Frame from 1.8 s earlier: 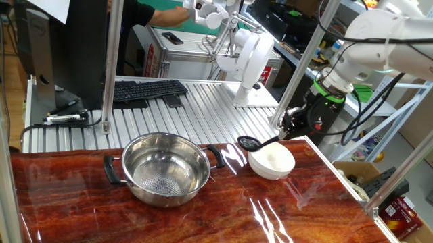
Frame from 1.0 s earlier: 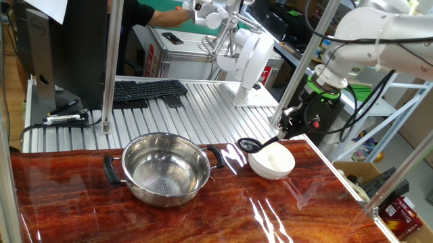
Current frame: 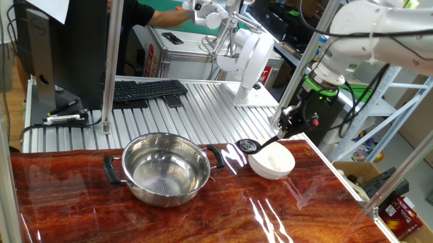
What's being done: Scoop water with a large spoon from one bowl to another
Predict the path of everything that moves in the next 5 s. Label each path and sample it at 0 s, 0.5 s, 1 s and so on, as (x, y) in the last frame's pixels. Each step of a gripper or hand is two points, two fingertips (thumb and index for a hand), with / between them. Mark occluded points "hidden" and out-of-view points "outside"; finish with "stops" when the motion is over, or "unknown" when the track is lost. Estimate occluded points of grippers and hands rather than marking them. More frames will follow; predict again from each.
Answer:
human hand on the right: (187, 8)/(198, 7) (187, 8)/(197, 6) (183, 8)/(192, 6) (176, 10)/(185, 7) (169, 12)/(176, 9) (164, 14)/(171, 11) (162, 16)/(168, 13) (162, 16)/(168, 12) stops

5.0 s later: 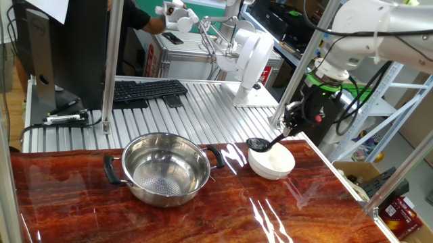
large black spoon: (276, 138) (281, 138) (283, 138) (285, 138) (286, 139) (288, 140) (291, 140) (293, 140) stops
human hand on the right: (164, 14)/(171, 10) (167, 14)/(173, 11) (169, 14)/(175, 11) (170, 15)/(177, 11) (171, 15)/(178, 12) (173, 15)/(180, 13) (174, 16)/(181, 14) stops
gripper: (286, 135)/(291, 135) (290, 134)/(295, 135) (293, 135)/(298, 135) (294, 135)/(299, 136) (296, 136)/(301, 137) (298, 137)/(303, 138) (301, 138)/(305, 139) stops

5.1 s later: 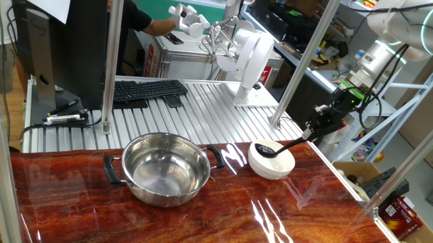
human hand on the right: (177, 16)/(184, 14) (177, 17)/(185, 15) (177, 17)/(185, 15) (178, 17)/(186, 15) (178, 17)/(186, 15) (179, 18)/(187, 16) (179, 18)/(186, 21) (180, 19)/(186, 26) (180, 20)/(186, 29) stops

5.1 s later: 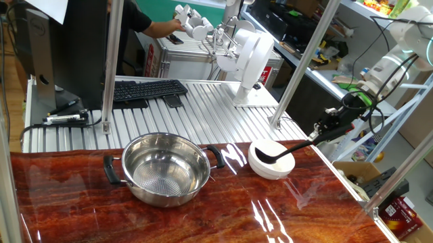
large black spoon: (299, 145) (299, 145) (299, 145) (299, 145) (298, 145) (294, 143) (289, 141) (282, 139) (277, 139) (272, 142) (268, 145)
human hand on the right: (181, 20)/(186, 30) (181, 20)/(186, 30) (181, 20)/(186, 30) (181, 20)/(186, 30) (180, 20)/(185, 30) (177, 17)/(183, 17) (171, 15)/(178, 12) (166, 13)/(173, 9) (162, 12)/(169, 8) (159, 13)/(165, 8) (156, 14)/(162, 8)
gripper: (309, 142)/(312, 146) (309, 142)/(312, 145) (309, 143)/(312, 146) (310, 141)/(313, 145) (309, 143)/(312, 145) (306, 140)/(309, 142) (298, 137)/(302, 138) (290, 134)/(294, 135) (283, 133)/(288, 135) (276, 137)/(282, 138) (273, 141)/(279, 143)

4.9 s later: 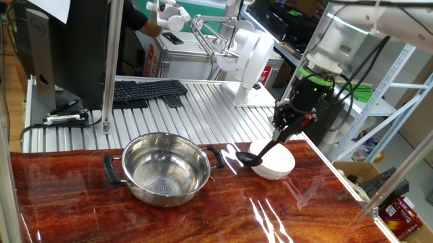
human hand on the right: (156, 14)/(162, 8) (156, 14)/(162, 9) (155, 15)/(161, 9) (155, 15)/(161, 9) (157, 21)/(164, 17) (161, 27)/(168, 24) (172, 36)/(180, 35) (174, 39)/(182, 38) (174, 46)/(183, 45) (175, 51)/(183, 50) (175, 51)/(183, 51)

